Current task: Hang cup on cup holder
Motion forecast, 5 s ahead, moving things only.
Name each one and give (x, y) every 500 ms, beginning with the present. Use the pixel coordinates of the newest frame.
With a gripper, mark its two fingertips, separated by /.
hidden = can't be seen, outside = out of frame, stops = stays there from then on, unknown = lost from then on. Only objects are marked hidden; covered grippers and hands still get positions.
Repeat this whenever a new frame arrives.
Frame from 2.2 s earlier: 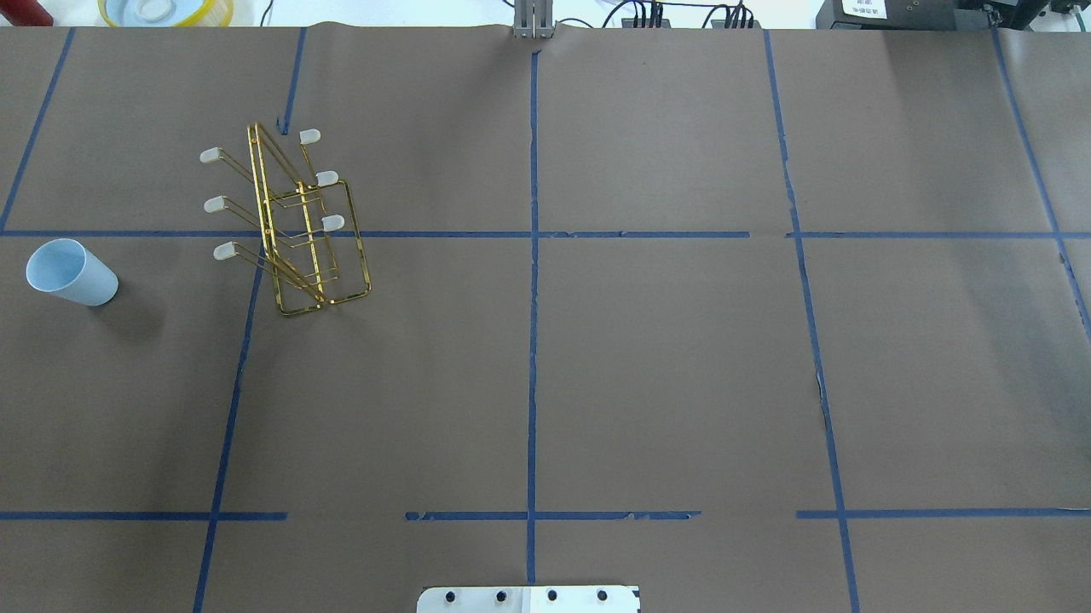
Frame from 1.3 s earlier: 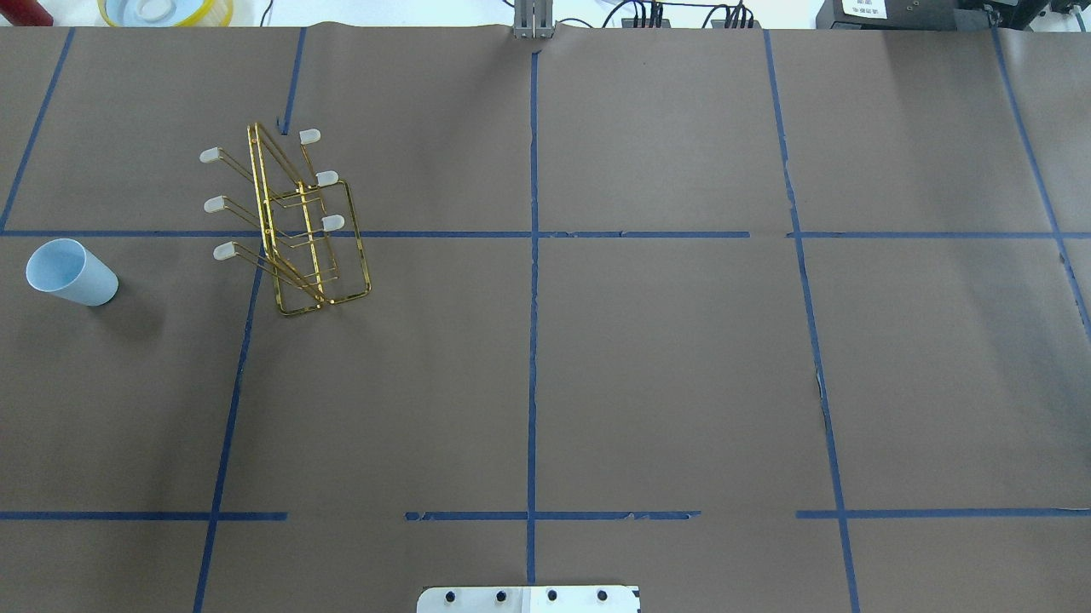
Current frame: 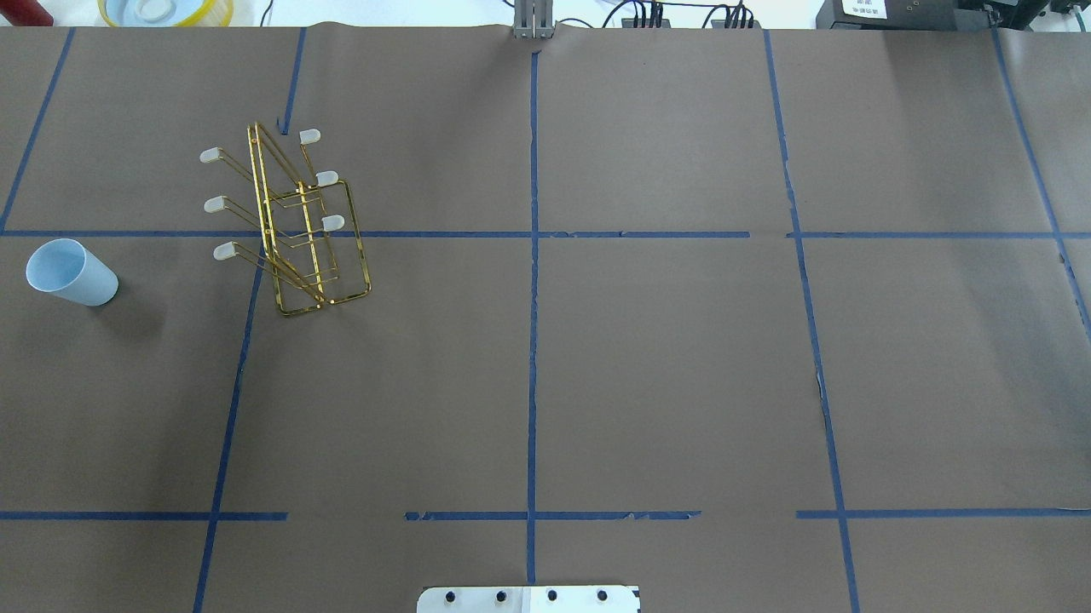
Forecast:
robot's left gripper: outside outside outside outside outside/(31, 171) outside/(43, 196) outside/(21, 215) outside/(13, 233) outside/(35, 256) outside/(58, 271) (10, 278)/(77, 275)

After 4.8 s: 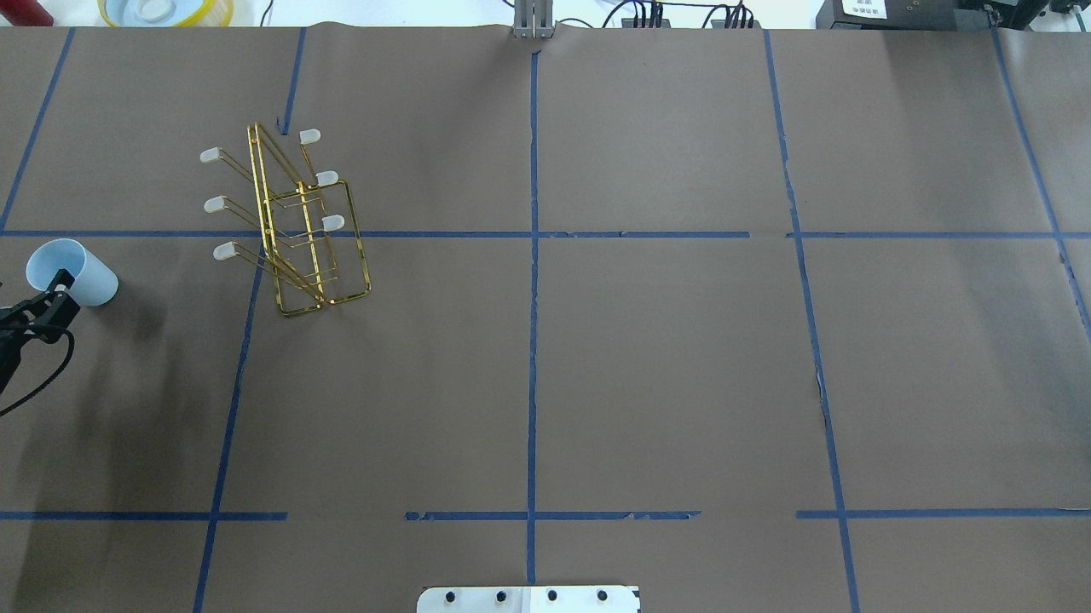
light blue cup: (72, 272) (72, 272) (74, 271) (77, 269) (78, 269) (77, 267) (75, 266) (74, 264) (78, 254) (61, 243) (43, 237)
robot's left gripper: outside/(67, 274) (19, 279)/(86, 277) (39, 280)/(104, 277) (58, 281)/(121, 278) (61, 282)/(123, 279) (53, 273)/(114, 268) (57, 269)/(118, 262) (70, 265)/(115, 260) (81, 255)/(125, 251) (64, 244)/(112, 245) (43, 235)/(98, 245)

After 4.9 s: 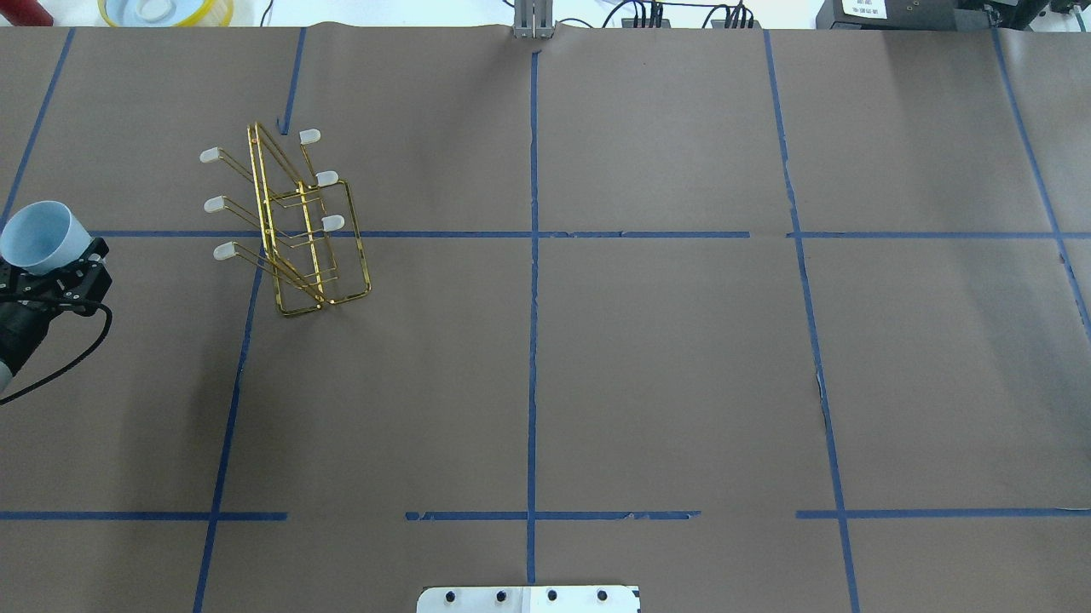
light blue cup: (46, 238) (33, 231) (35, 218) (14, 196) (3, 173) (4, 176) (36, 186) (79, 202) (117, 228) (141, 242) (163, 246)
robot's left gripper: (50, 238)/(103, 244) (16, 216)/(78, 239) (8, 191)/(69, 225) outside/(20, 197) outside outside (14, 148)/(15, 173) (86, 173)/(80, 195) (130, 202)/(122, 223) (141, 214)/(127, 233) (166, 220)/(150, 237)

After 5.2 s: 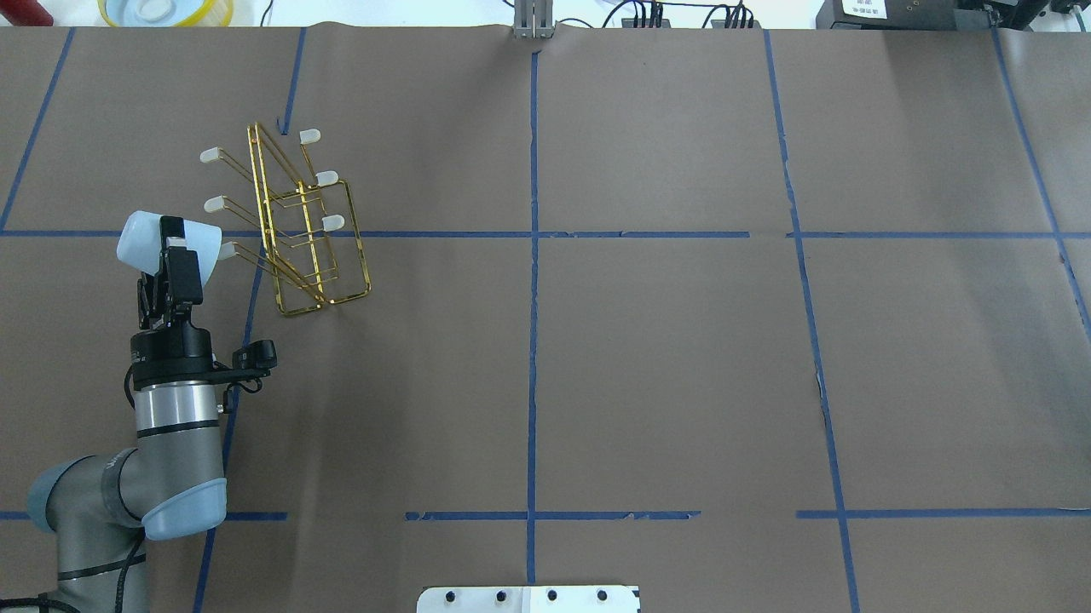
light blue cup: (170, 247) (188, 248) (201, 250) (212, 252) (222, 259) (243, 266) stops
robot's left gripper: (173, 220)/(156, 237) (191, 224)/(173, 239) (211, 227)/(191, 243) (218, 229)/(197, 244) (218, 228)/(198, 244) (221, 230)/(195, 251) (213, 225)/(189, 246) (147, 220)/(135, 244) (63, 213)/(93, 243) (34, 221)/(112, 257) (61, 242)/(148, 276)

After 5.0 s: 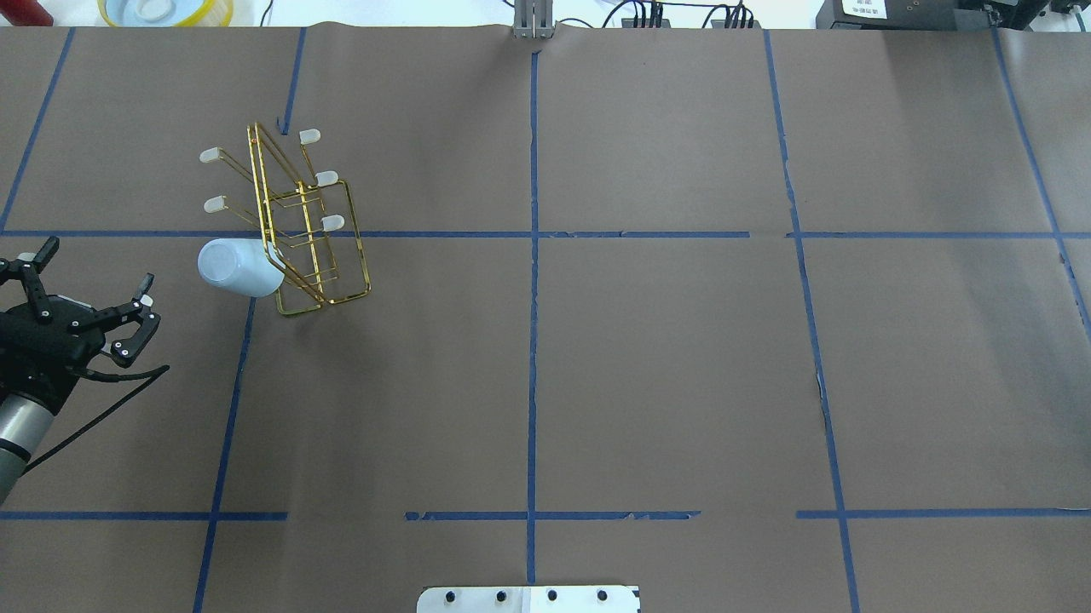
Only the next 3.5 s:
robot's left gripper: (64, 243)/(149, 277) (102, 253)/(176, 279) (85, 230)/(146, 264) outside/(44, 258) outside outside outside outside

